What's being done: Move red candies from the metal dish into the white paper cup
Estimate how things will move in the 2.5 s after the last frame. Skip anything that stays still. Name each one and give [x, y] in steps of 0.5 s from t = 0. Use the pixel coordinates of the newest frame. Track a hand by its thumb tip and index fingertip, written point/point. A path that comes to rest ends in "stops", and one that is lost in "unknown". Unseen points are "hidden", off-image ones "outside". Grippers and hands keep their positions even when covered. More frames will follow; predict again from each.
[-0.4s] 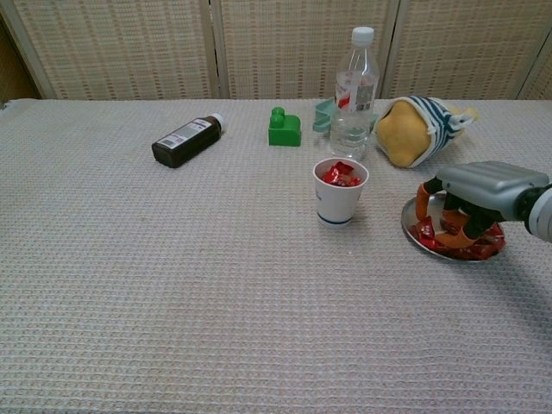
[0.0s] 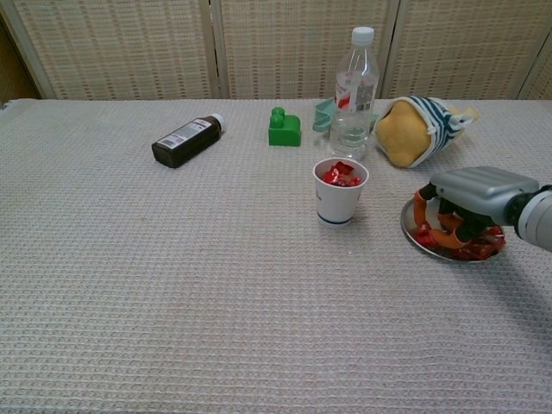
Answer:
red wrapped candy: [424, 235] [427, 234] [425, 215] [394, 175] [351, 160] [343, 172]
robot hand: [431, 233]/[422, 225] [432, 234]/[427, 223] [430, 219]/[429, 205] [400, 181]/[401, 167] [360, 163]/[356, 140] [359, 171]/[342, 127]

